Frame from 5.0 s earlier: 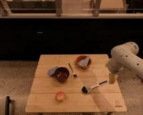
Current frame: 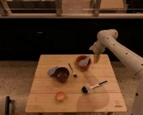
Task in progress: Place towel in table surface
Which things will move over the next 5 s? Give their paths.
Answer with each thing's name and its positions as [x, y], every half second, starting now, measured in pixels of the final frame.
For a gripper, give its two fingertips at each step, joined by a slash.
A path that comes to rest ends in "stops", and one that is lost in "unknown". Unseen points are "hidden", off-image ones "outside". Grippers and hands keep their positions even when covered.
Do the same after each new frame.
robot's right gripper: [94, 63]/[90, 50] [93, 63]/[89, 50] [92, 62]/[88, 50] [91, 63]/[86, 51] [90, 63]/[85, 52] [88, 64]/[84, 52] [88, 64]/[84, 53] [88, 65]/[84, 54] [88, 66]/[84, 55] [88, 64]/[82, 53] [88, 63]/[81, 52]

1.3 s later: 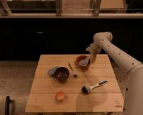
robot's right gripper: [91, 63]/[87, 51] [90, 63]/[85, 51] [89, 63]/[84, 52] [88, 64]/[84, 53] [88, 65]/[84, 54] [88, 66]/[83, 55] [88, 65]/[83, 54] [88, 63]/[82, 53] [88, 63]/[81, 52] [86, 62]/[80, 53] [86, 62]/[80, 54]

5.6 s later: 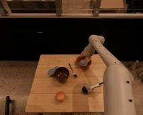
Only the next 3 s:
robot's right gripper: [85, 63]/[80, 56] [86, 65]/[80, 57] [85, 66]/[79, 58] [85, 66]/[78, 58] [83, 64]/[80, 60] [82, 63]/[82, 62] [83, 63]/[83, 63]

